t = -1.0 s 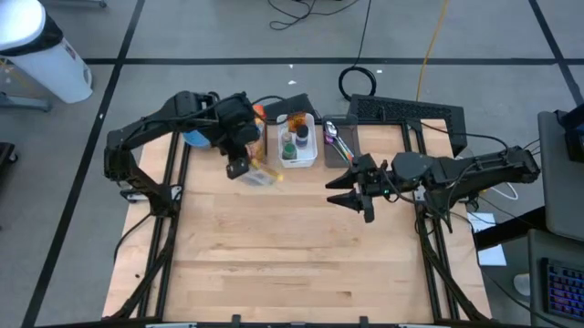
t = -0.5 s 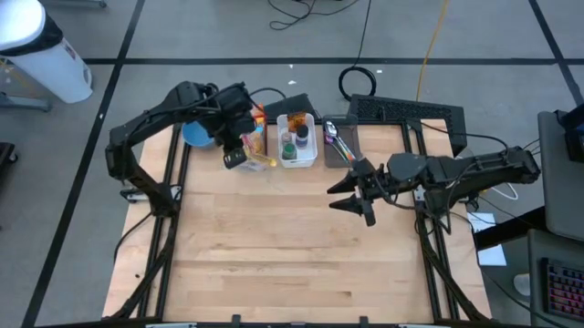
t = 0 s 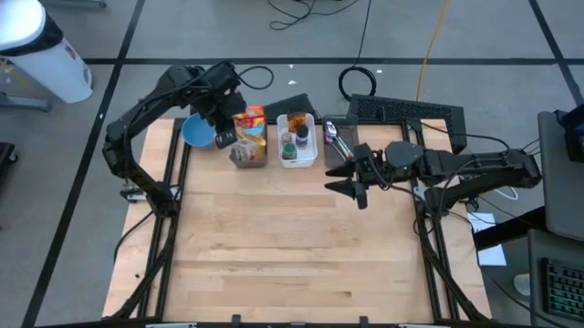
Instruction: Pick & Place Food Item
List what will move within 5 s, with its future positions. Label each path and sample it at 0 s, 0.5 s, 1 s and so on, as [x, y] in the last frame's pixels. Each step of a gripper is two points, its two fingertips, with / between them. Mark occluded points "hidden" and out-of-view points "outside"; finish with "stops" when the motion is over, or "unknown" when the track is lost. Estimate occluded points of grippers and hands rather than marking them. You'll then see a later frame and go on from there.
robot's left gripper: [233, 134]/[233, 134] [231, 128]/[231, 128] [236, 131]/[236, 131] [240, 135]/[240, 135] [246, 143]/[246, 143] [251, 153]/[251, 153] [248, 147]/[249, 151] [259, 121]/[262, 133] [261, 104]/[263, 111] [234, 100]/[234, 101] [235, 114]/[235, 114]
robot's right gripper: [325, 185]/[326, 175] [325, 180]/[326, 170] [325, 181]/[326, 171] [325, 181]/[327, 171] [326, 183]/[328, 173] [325, 183]/[327, 174] [325, 183]/[327, 174] [325, 183]/[327, 174] [328, 169]/[329, 159] [364, 127]/[364, 126] [386, 130]/[386, 130]

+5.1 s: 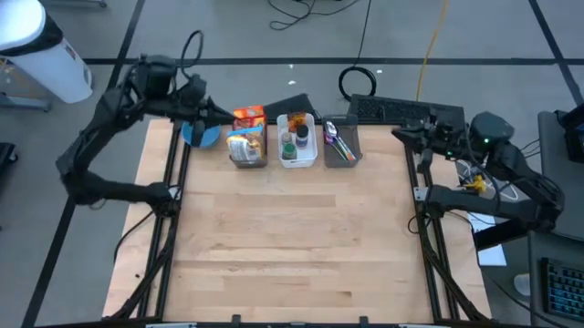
robot's left gripper: [236, 118]/[236, 118] [222, 132]/[223, 133] [216, 149]/[216, 149] [211, 162]/[211, 163] [225, 169]/[225, 170] stops
robot's right gripper: [389, 131]/[389, 131] [380, 142]/[380, 142] [392, 149]/[392, 149] [379, 154]/[379, 154] stops

